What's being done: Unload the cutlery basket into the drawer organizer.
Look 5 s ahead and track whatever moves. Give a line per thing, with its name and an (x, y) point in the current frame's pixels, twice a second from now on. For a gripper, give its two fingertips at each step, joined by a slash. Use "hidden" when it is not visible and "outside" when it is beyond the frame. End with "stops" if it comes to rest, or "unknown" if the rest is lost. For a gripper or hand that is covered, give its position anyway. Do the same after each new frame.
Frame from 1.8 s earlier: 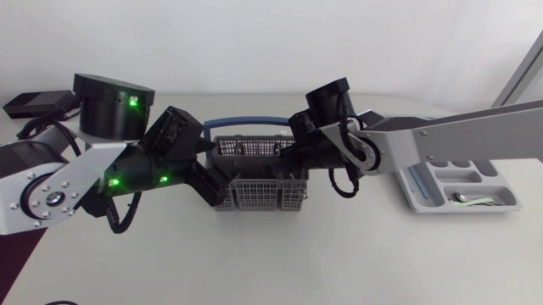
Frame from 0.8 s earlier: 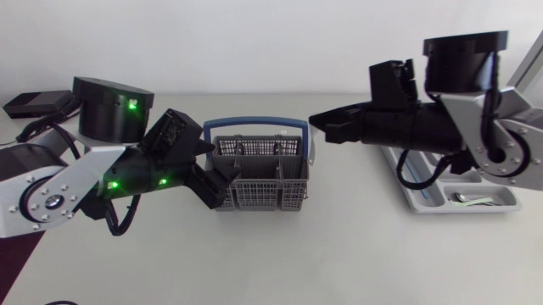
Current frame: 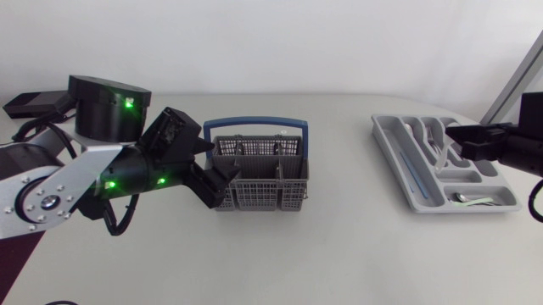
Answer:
white plastic spoon: (444, 151) (483, 172) (486, 184) (482, 193) (478, 201) (478, 201) (478, 201) (478, 201) hidden hidden hidden
robot's left gripper: (214, 145)/(242, 171) (212, 145)/(241, 170) (211, 144)/(240, 170) (209, 146)/(238, 171) (198, 143)/(228, 167) (185, 145)/(215, 167) (177, 128)/(208, 151) (156, 132)/(180, 166) (170, 158)/(185, 196) (197, 158)/(207, 190) (205, 167)/(210, 186)
robot's right gripper: (445, 132)/(445, 132) (485, 159)/(485, 159) (491, 165)/(491, 165) (483, 184)/(484, 183) (468, 199)/(478, 195) (470, 189)/(497, 176) (434, 180)/(461, 163) (395, 177)/(420, 157) (356, 185)/(378, 162) (339, 192)/(361, 168) (337, 193)/(358, 169)

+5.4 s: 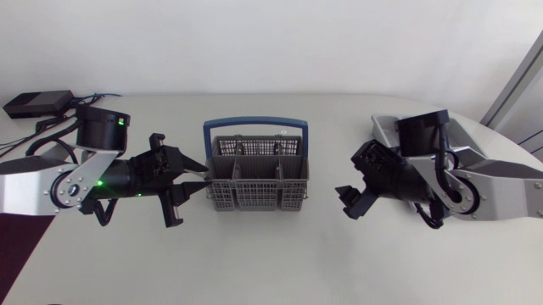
metal table knife: (208, 178) (208, 178) (208, 162) (209, 136) (223, 125) (273, 155) (291, 157) (296, 159) (296, 158) (337, 157) (384, 151)
robot's left gripper: (209, 169)/(212, 184) (209, 168)/(211, 175) (214, 167)/(214, 167) (215, 136)/(215, 136) (233, 131)/(233, 131) (279, 162)/(279, 162) (300, 166)/(300, 166) (302, 166)/(302, 166) (301, 163)/(301, 163) (290, 140)/(304, 174) (271, 125)/(290, 159)
robot's right gripper: (336, 192)/(357, 169) (335, 195)/(356, 172) (335, 195)/(356, 171) (332, 189)/(353, 164) (325, 196)/(346, 167) (304, 201)/(321, 170) (293, 209)/(304, 182) (293, 205)/(294, 200) (292, 206)/(292, 204) (312, 206)/(312, 204) (373, 189)/(374, 188)

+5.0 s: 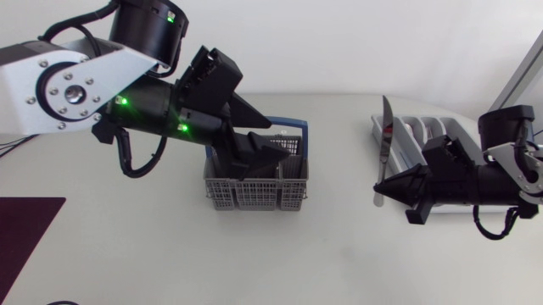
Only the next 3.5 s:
metal table knife: (384, 151) (424, 138) (464, 126) (491, 115) (489, 127) (477, 135) (460, 146) (456, 148)
robot's left gripper: (271, 125)/(290, 159) (264, 122)/(284, 155) (259, 129)/(278, 163) (256, 130)/(276, 164) (255, 129)/(276, 164) (251, 129)/(272, 165) (231, 123)/(253, 157) (188, 120)/(212, 149)
robot's right gripper: (373, 189)/(374, 188) (426, 165)/(427, 164) (463, 152)/(464, 152) (480, 143)/(481, 143) (481, 155)/(482, 155) (474, 162)/(475, 162) (466, 162)/(474, 162) (466, 144)/(486, 143)

